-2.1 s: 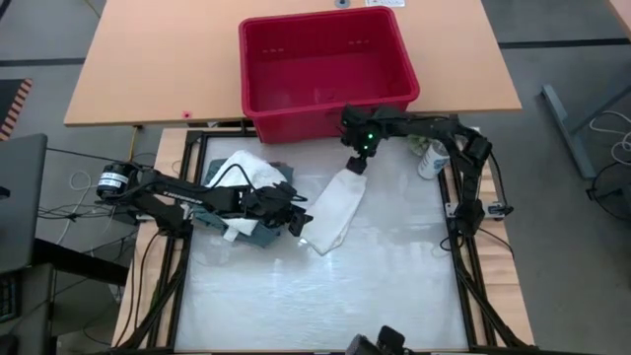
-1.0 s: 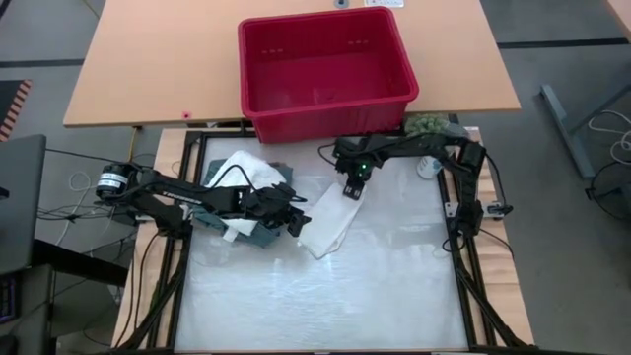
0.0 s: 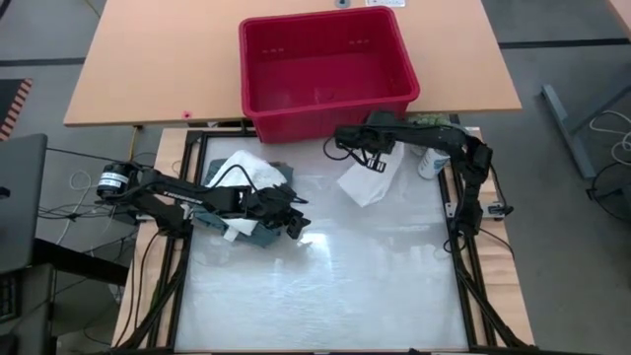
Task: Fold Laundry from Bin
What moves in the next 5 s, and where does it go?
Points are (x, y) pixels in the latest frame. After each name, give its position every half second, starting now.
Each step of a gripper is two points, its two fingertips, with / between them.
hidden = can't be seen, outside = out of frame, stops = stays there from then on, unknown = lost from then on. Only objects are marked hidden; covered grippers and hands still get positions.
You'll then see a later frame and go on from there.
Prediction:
small white cloth: (373, 173) (384, 132) (371, 144) (351, 192) (346, 213) (346, 216) (346, 218) (347, 218) (348, 217) (347, 219) (345, 224)
robot's left gripper: (304, 215)/(311, 221) (304, 219)/(310, 226) (304, 219)/(310, 226) (305, 219)/(310, 226) (305, 212)/(311, 220) (316, 246)/(311, 259) (328, 248)/(322, 260) (335, 241)/(329, 251) (332, 241)/(329, 247) (337, 238)/(337, 238) (339, 246)/(339, 247)
robot's right gripper: (390, 142)/(391, 141) (389, 107)/(389, 106) (381, 114)/(381, 113) (351, 200)/(351, 199) (356, 273)/(352, 258) (363, 268)/(364, 250) (367, 280)/(371, 262) (369, 283)/(373, 266) (369, 284)/(374, 267) (369, 283)/(374, 266) (371, 276)/(379, 261)

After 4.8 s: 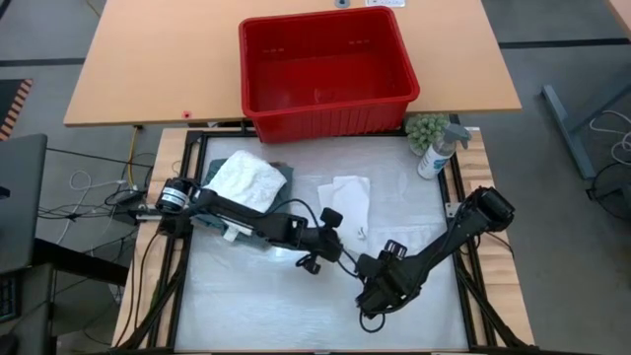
small white cloth: (346, 221) (344, 228) (341, 235) (341, 235) (341, 235) (338, 241) (338, 241) (338, 241) (338, 241) (338, 236) (337, 234)
robot's left gripper: (339, 242)/(339, 242) (338, 247)/(338, 247) (338, 252)/(338, 253) (331, 251)/(331, 251) (330, 254)/(330, 255) (330, 261)/(330, 261) (332, 254)/(332, 255) (334, 248)/(334, 248) (334, 246)/(334, 246) (334, 245)/(334, 246) (331, 256)/(332, 256)
robot's right gripper: (371, 278)/(378, 262) (371, 265)/(379, 256) (346, 294)/(346, 294) (340, 293)/(340, 293) (370, 237)/(370, 237) (338, 182)/(338, 182) (317, 202)/(317, 202) (312, 208)/(312, 208) (313, 210)/(313, 210) (313, 203)/(313, 203) (314, 198)/(314, 198)

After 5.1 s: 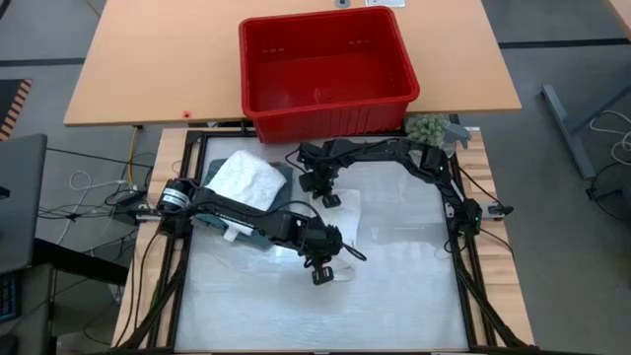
small white cloth: (336, 234) (330, 236) (326, 238) (323, 239) (321, 240) stops
robot's left gripper: (331, 257)/(331, 258) (320, 266)/(320, 266) (312, 267)/(312, 268) (306, 267)/(306, 268) (300, 268)/(300, 268) (296, 263)/(298, 267) (281, 257)/(287, 269) (288, 235)/(298, 244) (304, 254)/(312, 260) (301, 266)/(306, 270) (299, 273)/(303, 277)

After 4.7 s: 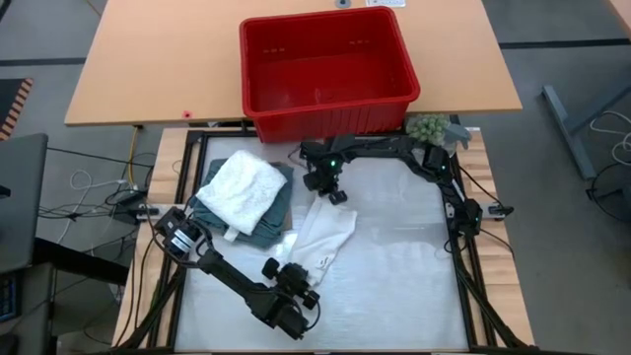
robot's right gripper: (320, 196)/(319, 194) (323, 206)/(317, 198) (322, 215)/(315, 207) (325, 212)/(318, 206) (330, 210)/(326, 206) (326, 202)/(324, 200) (322, 198)/(322, 198) (311, 192)/(310, 191) (316, 191)/(315, 188) (321, 232)/(321, 232) (329, 237)/(329, 237)

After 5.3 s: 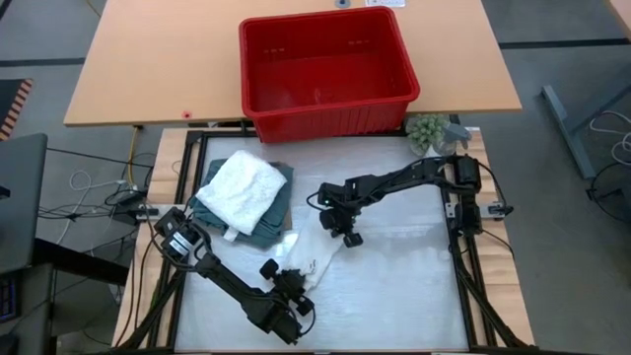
robot's left gripper: (296, 270)/(300, 274) (293, 252)/(298, 257) (286, 211)/(292, 216) (319, 219)/(319, 223) (291, 213)/(290, 216) (305, 228)/(304, 231) (320, 230)/(319, 233) stops
robot's right gripper: (335, 234)/(335, 234) (333, 230)/(333, 229) (335, 225)/(335, 223) (372, 250)/(369, 240) (329, 269)/(326, 252) (325, 271)/(321, 256) (330, 267)/(324, 254) (323, 269)/(318, 255) (325, 281)/(317, 268) (320, 279)/(312, 266) (318, 277)/(312, 266)

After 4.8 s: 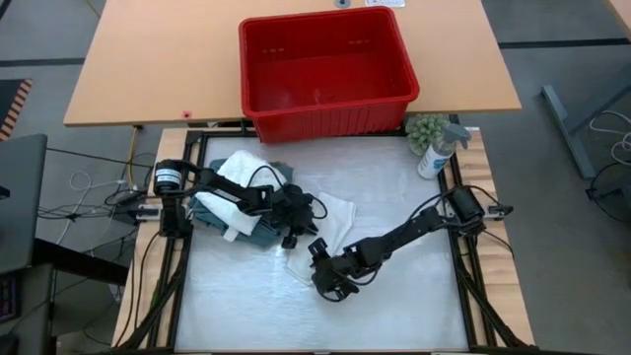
small white cloth: (321, 239) (321, 237) (320, 236) (320, 235) (320, 230) (322, 224) (324, 219) (327, 213) stops
robot's right gripper: (318, 280)/(310, 267) (316, 271)/(315, 270) (317, 271)/(317, 271) (315, 267)/(315, 266) (320, 243)/(320, 242) (321, 233)/(321, 232) (325, 214)/(325, 214) (330, 199)/(330, 199) (334, 198)/(334, 197) (332, 194)/(335, 189) (324, 199)/(327, 190)

